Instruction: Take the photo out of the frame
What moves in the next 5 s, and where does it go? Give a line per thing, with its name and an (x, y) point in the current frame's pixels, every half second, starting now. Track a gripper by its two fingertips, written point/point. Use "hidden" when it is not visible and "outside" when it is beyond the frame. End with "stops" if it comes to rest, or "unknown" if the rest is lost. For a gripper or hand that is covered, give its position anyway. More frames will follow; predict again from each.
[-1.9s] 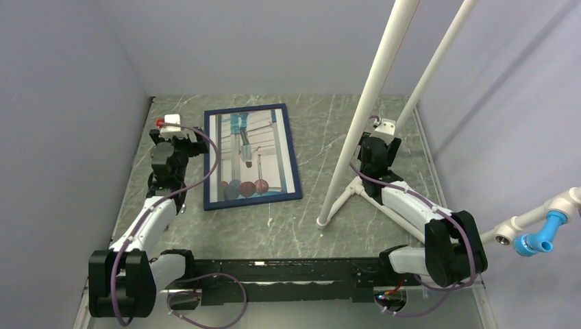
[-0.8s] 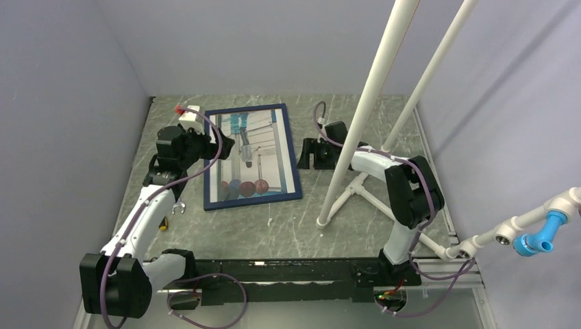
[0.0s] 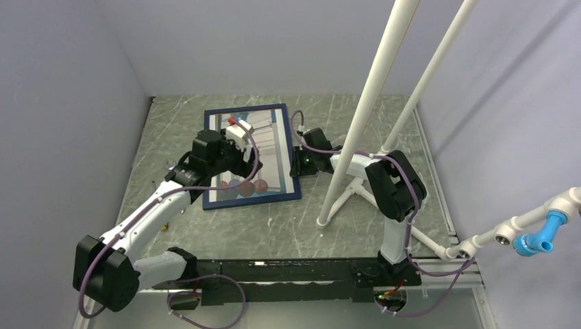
robot's left gripper: (243, 152)/(262, 164) (256, 174)/(274, 188) (266, 194)/(284, 214) (271, 192)/(285, 212) (274, 191)/(285, 208) (253, 191)/(276, 205) (235, 191)/(260, 197) (230, 193)/(256, 200) (231, 198)/(255, 206) (233, 200)/(257, 209) (248, 196)/(269, 211)
robot's right gripper: (290, 174)/(297, 174) (291, 176)/(296, 175) (292, 179)/(297, 179) (289, 180)/(294, 181) (286, 173)/(289, 174) (287, 165)/(310, 165) (294, 160)/(316, 161) (281, 164)/(303, 165) (281, 168)/(290, 167) (287, 166)/(290, 166) (298, 167)/(301, 168)

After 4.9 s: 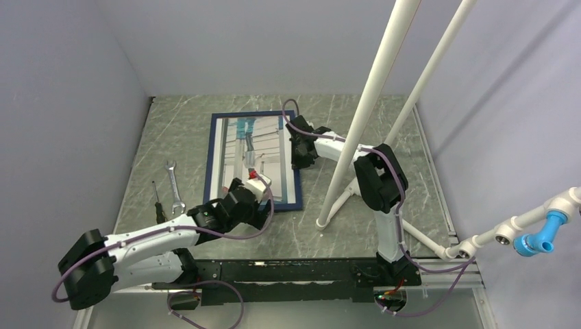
blue picture frame: (253, 161) (256, 157) (255, 154) (252, 150) (249, 144) (257, 131) (261, 137) (261, 143) (260, 150) (263, 151) (266, 151)
robot's left gripper: (244, 198)/(266, 212) (269, 197)/(285, 217) (273, 190)/(281, 204) (269, 188)/(271, 192) (251, 183)/(257, 187) (245, 179)/(252, 183) (247, 171)/(253, 173) (244, 179)/(249, 180) (241, 190)/(244, 189) (245, 194)/(247, 192) (247, 192)/(248, 190)
robot's right gripper: (295, 167)/(298, 167) (300, 167)/(303, 167) (298, 166)/(301, 167) (288, 152)/(304, 156) (313, 136)/(337, 141) (316, 149)/(339, 154) (317, 154)/(341, 158) (319, 161)/(342, 164) (311, 169)/(333, 171) (313, 170)/(336, 173) (320, 163)/(344, 166)

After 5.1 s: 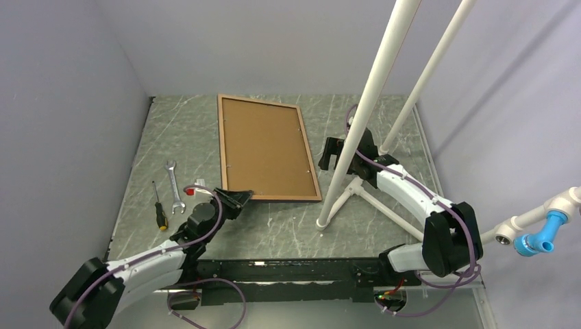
black and yellow screwdriver: (159, 208) (159, 208) (159, 208) (159, 208) (159, 208) (159, 208) (159, 208) (160, 208) (159, 206) (197, 174) (261, 163)
robot's left gripper: (250, 194)/(251, 191) (253, 205)/(260, 195) (239, 212)/(258, 200) (215, 189)/(239, 183) (186, 185)/(208, 171) (164, 206)/(183, 185) (150, 232)/(160, 208) (157, 227)/(164, 210) (158, 222)/(162, 214) (194, 183)/(199, 178) (258, 175)/(262, 172)
robot's right gripper: (320, 163)/(344, 167) (321, 169)/(344, 173) (317, 176)/(339, 177) (310, 182)/(321, 179) (319, 179)/(325, 177) (313, 175)/(334, 171) (305, 179)/(328, 176) (304, 179)/(327, 177) (305, 177)/(328, 175) (309, 174)/(331, 172) (291, 184)/(306, 181)

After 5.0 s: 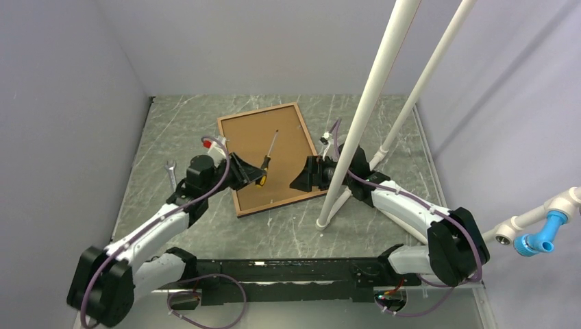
black and yellow screwdriver: (267, 162) (293, 165) (302, 169) (303, 171) (298, 176) (292, 186) (292, 186) (287, 178) (283, 171) (284, 172) (291, 168)
robot's left gripper: (262, 174)/(266, 172) (292, 177)/(295, 175) (297, 182)/(300, 180) (298, 185)/(301, 183) (272, 172)/(285, 167) (284, 165)/(293, 160) (295, 164)/(295, 164) (276, 156)/(276, 156) (276, 151)/(276, 151) (279, 151)/(279, 151) (288, 145)/(288, 145)
robot's right gripper: (290, 185)/(304, 182) (302, 170)/(310, 174) (299, 165)/(305, 169) (296, 169)/(298, 170) (293, 175)/(295, 175) (285, 186)/(287, 185) (286, 185)/(290, 183) (300, 171)/(321, 166) (294, 176)/(309, 172) (290, 179)/(301, 175) (290, 183)/(299, 179)

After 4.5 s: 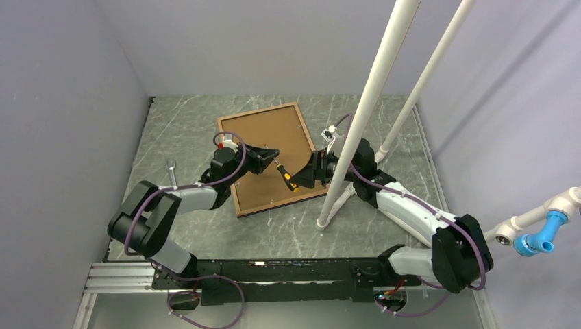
black and yellow screwdriver: (283, 172) (290, 169) (297, 166) (304, 168) (320, 175) (330, 178) (330, 180) (330, 181) (325, 179) (315, 174) (323, 174)
robot's left gripper: (279, 151)/(279, 151) (288, 145)/(288, 145) (295, 146)/(295, 146) (289, 158)/(291, 151) (241, 171)/(256, 165) (234, 196)/(250, 191) (228, 202)/(244, 197) (231, 203)/(238, 201) (234, 200)/(236, 199) (234, 199)/(237, 199) (222, 196)/(239, 190)
robot's right gripper: (290, 179)/(301, 175) (290, 183)/(299, 179) (293, 186)/(300, 183) (304, 185)/(309, 184) (319, 193)/(325, 192) (325, 198)/(333, 197) (326, 199)/(334, 198) (323, 198)/(331, 197) (321, 196)/(328, 194) (311, 185)/(318, 184) (319, 188)/(326, 187)

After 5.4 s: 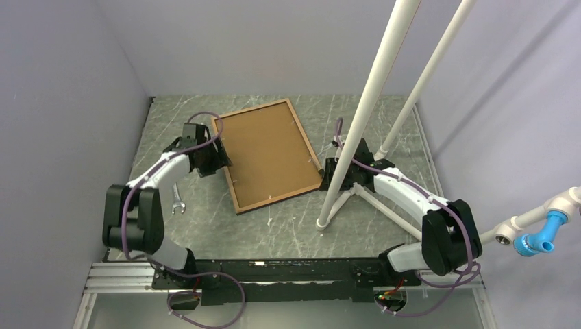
black and yellow screwdriver: (325, 176) (325, 178) (324, 179) (324, 180) (325, 181) (323, 179) (321, 175) (325, 177) (326, 180) (317, 181) (310, 183)

